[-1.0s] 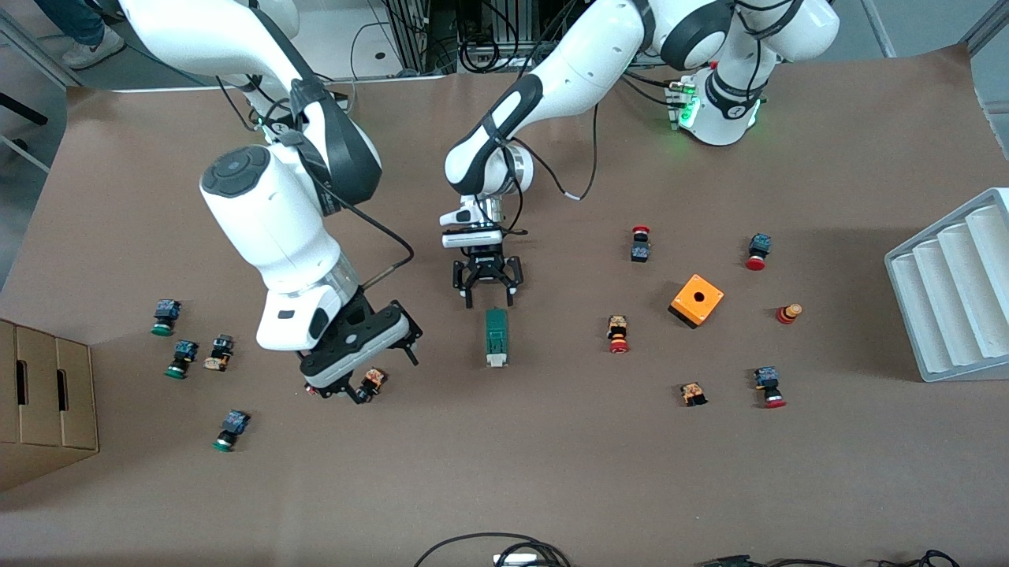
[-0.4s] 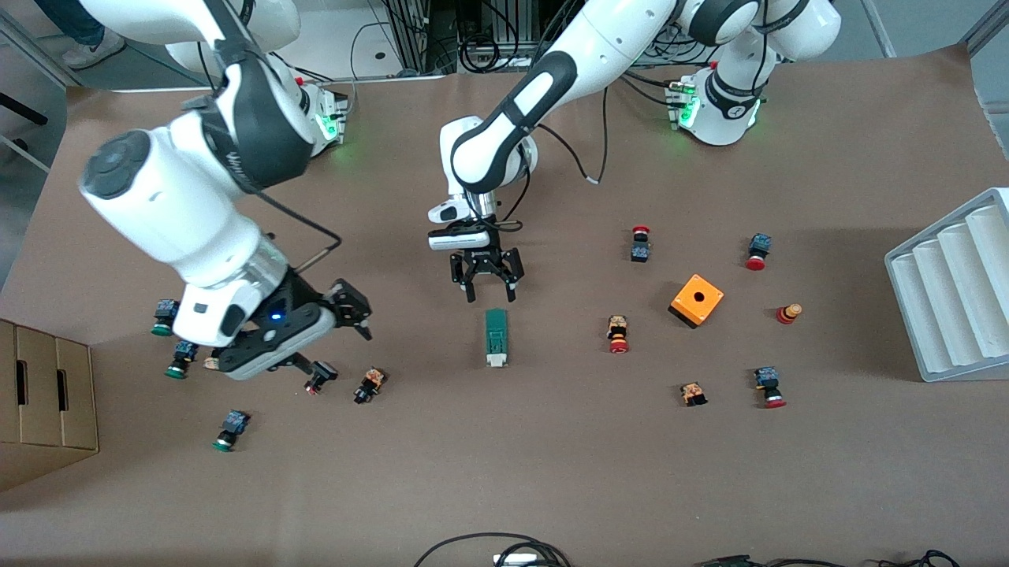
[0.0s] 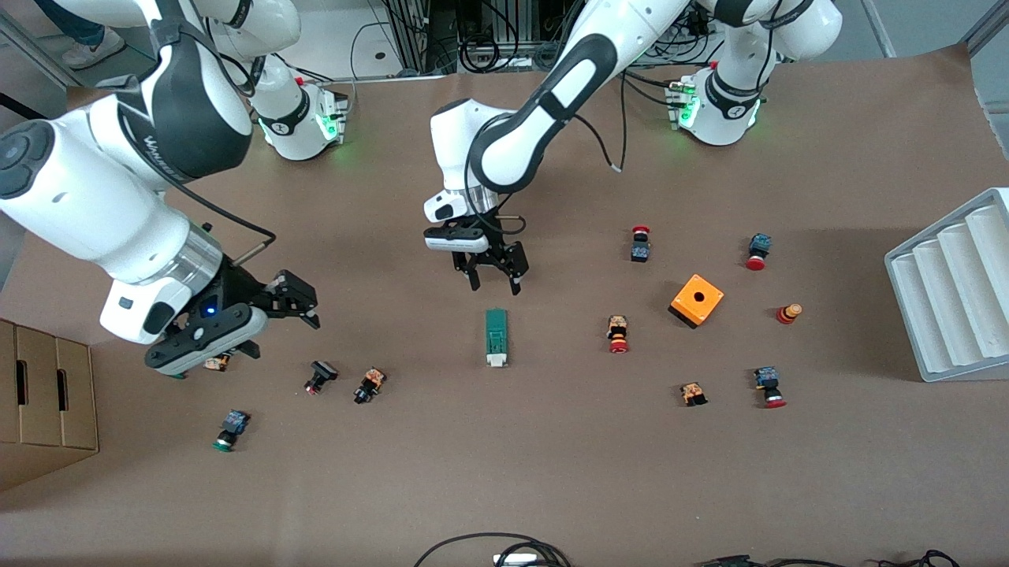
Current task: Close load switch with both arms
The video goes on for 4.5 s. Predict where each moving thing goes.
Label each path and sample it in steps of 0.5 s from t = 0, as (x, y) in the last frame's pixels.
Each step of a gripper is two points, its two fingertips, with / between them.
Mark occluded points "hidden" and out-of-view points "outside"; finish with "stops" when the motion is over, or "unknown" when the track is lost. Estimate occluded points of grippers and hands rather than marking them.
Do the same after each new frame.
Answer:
robot's left gripper: (478, 292)/(515, 295) (491, 285)/(532, 295) (541, 276)/(591, 290) (624, 279)/(681, 298) (740, 301)/(805, 312) (790, 296)/(859, 301) (820, 247)/(885, 248) (814, 247)/(878, 249) stops
robot's right gripper: (262, 354)/(317, 327) (208, 341)/(262, 321) (172, 330)/(231, 312) (126, 326)/(185, 315) (107, 323)/(165, 316) (77, 321)/(135, 317) (80, 321)/(138, 317) (86, 333)/(146, 327) (78, 336)/(138, 331) (90, 333)/(149, 329)

